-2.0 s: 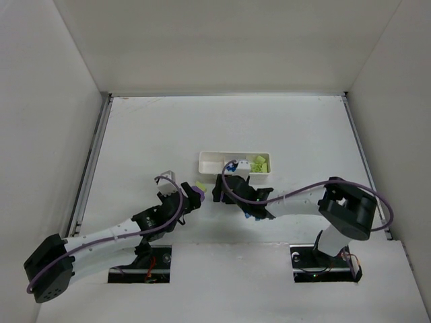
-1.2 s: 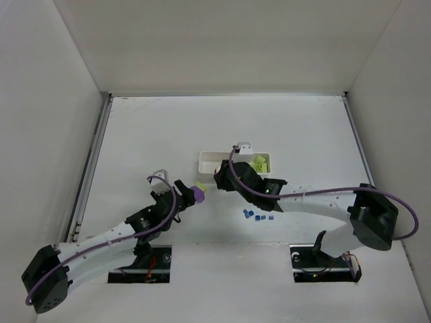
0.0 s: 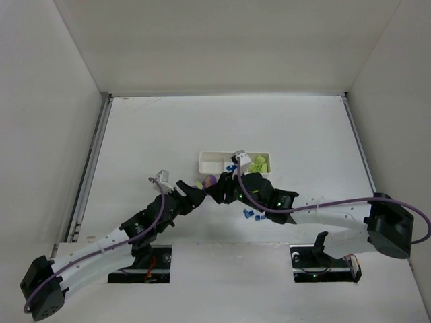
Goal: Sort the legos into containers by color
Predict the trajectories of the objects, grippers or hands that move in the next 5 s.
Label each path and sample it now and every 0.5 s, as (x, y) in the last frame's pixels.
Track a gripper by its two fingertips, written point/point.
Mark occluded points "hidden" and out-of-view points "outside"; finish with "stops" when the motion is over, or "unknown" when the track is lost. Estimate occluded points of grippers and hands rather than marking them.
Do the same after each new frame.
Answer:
purple scalloped lego: (210, 182) (215, 182) (217, 190) (216, 194) (215, 191) (212, 190) (210, 189) stops
purple lego with orange print: (209, 180) (214, 181) (215, 188) (214, 192) (213, 190) (210, 190) (208, 190) stops
robot's left gripper: (196, 196)/(206, 190) (197, 194)/(206, 187) (202, 188)/(208, 182) (203, 188)/(211, 181) (205, 191)/(214, 185) (208, 189)/(212, 186) (205, 184)/(208, 181) (204, 186)/(206, 183) stops
robot's right gripper: (206, 190)/(213, 186) (211, 189)/(218, 186) (216, 192)/(223, 190) (213, 198)/(219, 195) (211, 196)/(218, 193) (209, 194)/(215, 192) (208, 195)/(220, 190) (213, 186)/(218, 183) (208, 189)/(209, 190) stops

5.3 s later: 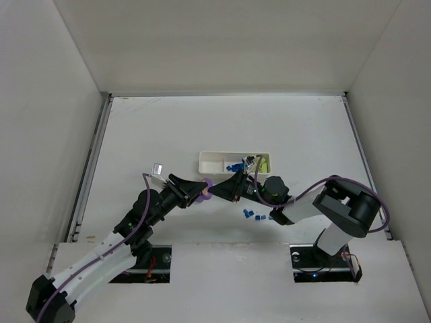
purple scalloped lego: (207, 188) (209, 187) (221, 174) (220, 158) (213, 163) (212, 167) (212, 167) (212, 167) (212, 167) (212, 167) hidden
purple lego with orange print: (205, 190) (206, 190) (208, 192) (203, 184) (197, 177) (196, 175) hidden hidden hidden (211, 165) hidden
robot's left gripper: (204, 187)/(206, 183) (205, 185)/(206, 181) (208, 188)/(209, 184) (202, 181)/(205, 178) (192, 175)/(197, 172) (191, 172)/(197, 169) (203, 162)/(209, 159) (207, 157)/(215, 155) (203, 155)/(215, 152) (180, 183)/(191, 179) (177, 202)/(188, 195)
robot's right gripper: (209, 188)/(210, 190) (210, 186)/(210, 187) (224, 173)/(224, 174) (220, 158)/(222, 159) (211, 163)/(216, 164) (209, 162)/(220, 163) (229, 164)/(236, 165) (233, 171)/(242, 172) (228, 181)/(236, 181) (192, 203)/(210, 197) (192, 195)/(207, 191)

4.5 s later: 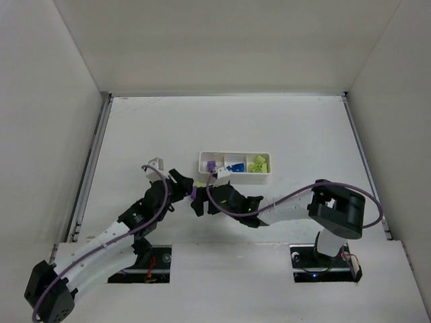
robot's left gripper: (180, 183)/(191, 179) (177, 202)/(188, 195) (175, 200)/(186, 192) (184, 200)/(192, 191) (186, 204)/(195, 196) (177, 197)/(184, 188) (175, 202)/(183, 192) (182, 201)/(190, 191) (192, 197)/(199, 188) (194, 193)/(198, 189) (194, 193)/(198, 189)
robot's right gripper: (192, 203)/(210, 197) (192, 195)/(207, 191) (194, 193)/(203, 190) (199, 193)/(207, 191) (198, 193)/(211, 191) (196, 195)/(214, 191) (193, 195)/(209, 190) (200, 197)/(213, 192) (196, 196)/(208, 191) (194, 200)/(205, 195) (194, 200)/(205, 195)

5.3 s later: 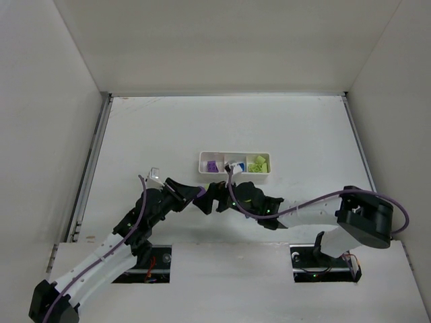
rounded purple lego: (199, 194) (200, 194) (205, 194) (207, 195) (208, 196) (209, 195) (209, 194) (210, 184) (211, 173) (212, 166) (211, 163)
lime green lego: hidden (207, 188) (211, 188) (213, 188) (215, 188) (218, 185) (228, 178) (247, 162) stops
robot's left gripper: (195, 192)/(198, 188) (194, 191)/(198, 186) (200, 190)/(203, 186) (203, 190)/(205, 187) (203, 192)/(206, 188) (205, 190)/(207, 187) (204, 189)/(206, 186) (205, 178)/(208, 174) (205, 169)/(209, 165) (206, 162)/(211, 159) (205, 156)/(212, 154)
robot's right gripper: (193, 201)/(208, 195) (206, 207)/(218, 199) (214, 193)/(222, 189) (212, 191)/(215, 192) (214, 189)/(216, 190) (217, 187)/(218, 188) (229, 177)/(230, 178) (247, 155)/(250, 156) (250, 160)/(257, 161) (249, 158)/(261, 160) (252, 155)/(264, 156)

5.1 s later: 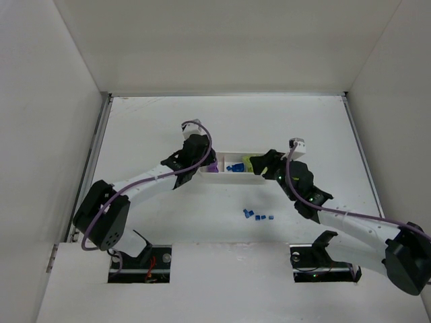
small blue lego: (258, 217) (258, 217) hidden hidden hidden (255, 233) (255, 233) (255, 233) (255, 233) (255, 233) hidden
small blue lego: (251, 213) (251, 213) hidden hidden hidden hidden hidden hidden hidden hidden (235, 166)
robot's left gripper: (206, 154)/(214, 152) (204, 158)/(211, 158) (201, 156)/(215, 155) (203, 161)/(216, 161) (203, 186)/(215, 187) (208, 196)/(218, 198) (213, 207)/(223, 209) (210, 205)/(220, 208) (209, 216)/(218, 219) (229, 230)/(239, 237) (245, 232)/(256, 241)
robot's right gripper: (251, 157)/(263, 159) (251, 160)/(264, 162) (256, 175)/(260, 175) (246, 213)/(255, 211) (251, 214)/(258, 212) (250, 209)/(254, 207) (248, 207)/(254, 206) (250, 207)/(253, 207) (235, 164)/(238, 164) (229, 157)/(240, 156) (245, 164)/(256, 164)

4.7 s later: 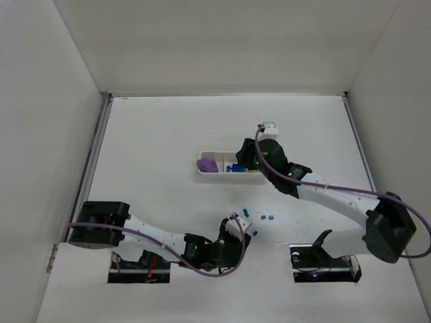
small blue lego: (255, 233) hidden hidden hidden hidden hidden hidden (235, 167) (235, 167) (235, 167) hidden
robot's left gripper: (239, 232)/(249, 240) (248, 230)/(259, 240) (254, 229)/(257, 232) (241, 190)/(245, 191) (228, 158)/(232, 158) (226, 157)/(236, 158) (219, 174)/(229, 176) (220, 178)/(230, 180) (220, 178)/(230, 181) (210, 201)/(220, 203) (226, 215)/(236, 218)
robot's right gripper: (237, 154)/(248, 154) (252, 169)/(262, 170) (261, 174)/(267, 175) (272, 188)/(274, 189) (267, 198)/(267, 198) (272, 209)/(279, 210) (269, 215)/(275, 216) (267, 215)/(272, 216) (265, 209)/(268, 210) (247, 165)/(249, 166) (228, 161)/(234, 161)

